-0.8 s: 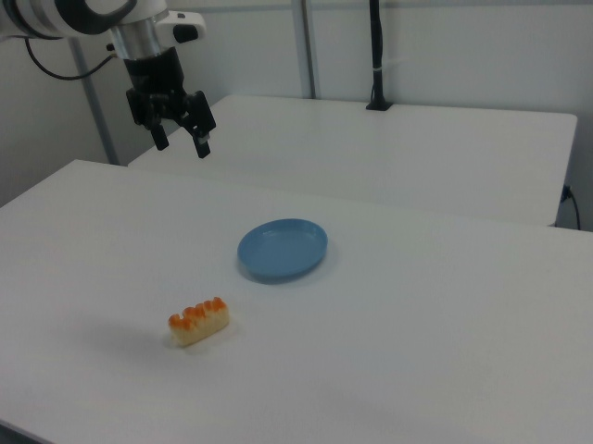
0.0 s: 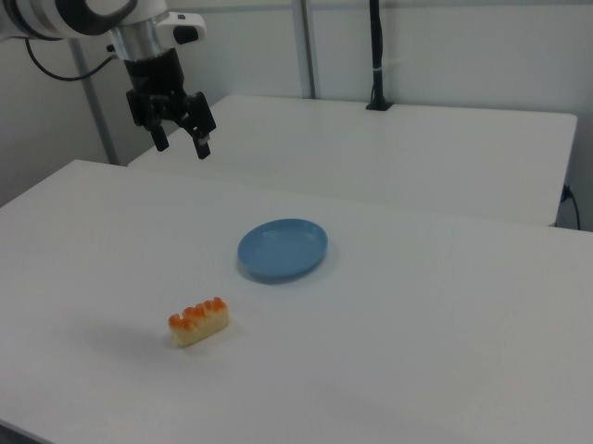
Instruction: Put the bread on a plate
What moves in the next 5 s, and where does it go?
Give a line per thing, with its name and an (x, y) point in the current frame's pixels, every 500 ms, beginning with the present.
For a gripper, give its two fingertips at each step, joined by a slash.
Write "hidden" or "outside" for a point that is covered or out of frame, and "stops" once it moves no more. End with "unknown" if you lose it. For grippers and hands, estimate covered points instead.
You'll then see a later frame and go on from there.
gripper: (206, 156)/(169, 150) (206, 158)/(169, 152) (205, 165)/(168, 158) (205, 166)/(168, 159) (204, 166)/(167, 158) (205, 165)/(168, 157) (206, 165)/(169, 157) (209, 166)/(173, 157) (185, 207)/(157, 193) (170, 261)/(152, 242) (194, 285)/(177, 265)

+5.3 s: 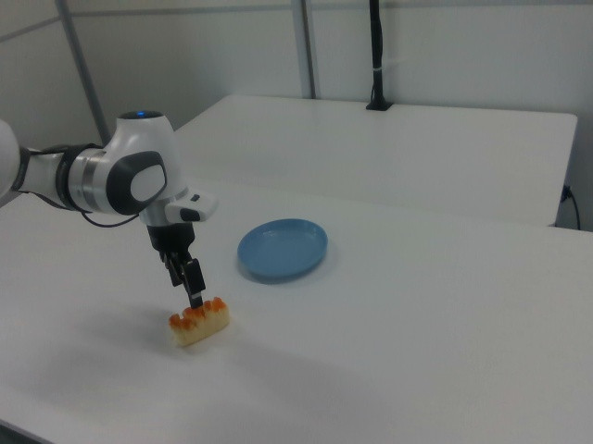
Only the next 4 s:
bread with orange topping: (199, 322) (211, 303) (223, 283) (243, 255) (279, 219) (283, 241) (286, 254) stops
gripper: (199, 306)/(182, 286) (205, 326)/(187, 307) (209, 334)/(202, 326) (249, 258)/(244, 253) (289, 227)/(284, 222) (289, 255)/(284, 252) (297, 240)/(276, 226) (240, 154)/(214, 147) (212, 160)/(175, 154)

